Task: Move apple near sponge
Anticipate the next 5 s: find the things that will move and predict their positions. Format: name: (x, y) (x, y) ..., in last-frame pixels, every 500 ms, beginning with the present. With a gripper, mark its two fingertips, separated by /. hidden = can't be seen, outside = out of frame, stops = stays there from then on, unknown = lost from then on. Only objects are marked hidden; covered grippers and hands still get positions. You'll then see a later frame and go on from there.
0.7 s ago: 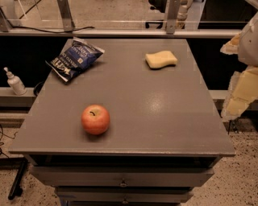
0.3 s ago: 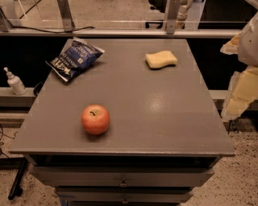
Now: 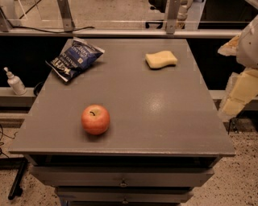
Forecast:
red apple: (96, 120) (96, 120) (96, 120) (96, 120) (96, 120) (96, 120) (96, 120) (95, 114) (101, 107) (112, 100) (127, 93)
robot gripper: (221, 119)/(219, 51) (192, 117)/(193, 57) (169, 122)/(174, 63) (151, 129)/(159, 69) (132, 136)/(143, 75) (113, 139)/(128, 81) (99, 143)/(117, 90) (89, 131)/(101, 98) (92, 122)/(102, 96) (102, 114)/(113, 89) (117, 107)/(129, 83)

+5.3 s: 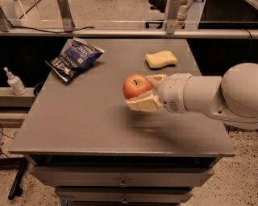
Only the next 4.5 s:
red apple: (137, 88) (153, 76) (165, 69) (169, 67) (172, 65) (173, 63) (174, 62) (174, 65) stops
robot gripper: (127, 102)/(139, 79) (142, 89)/(156, 68) (154, 79)/(169, 61) (158, 76)/(172, 60) (161, 73)/(176, 59) (161, 72)/(176, 57) (162, 70)/(177, 57) (156, 80)/(193, 53) (160, 79)/(198, 51) (165, 72)/(207, 41)

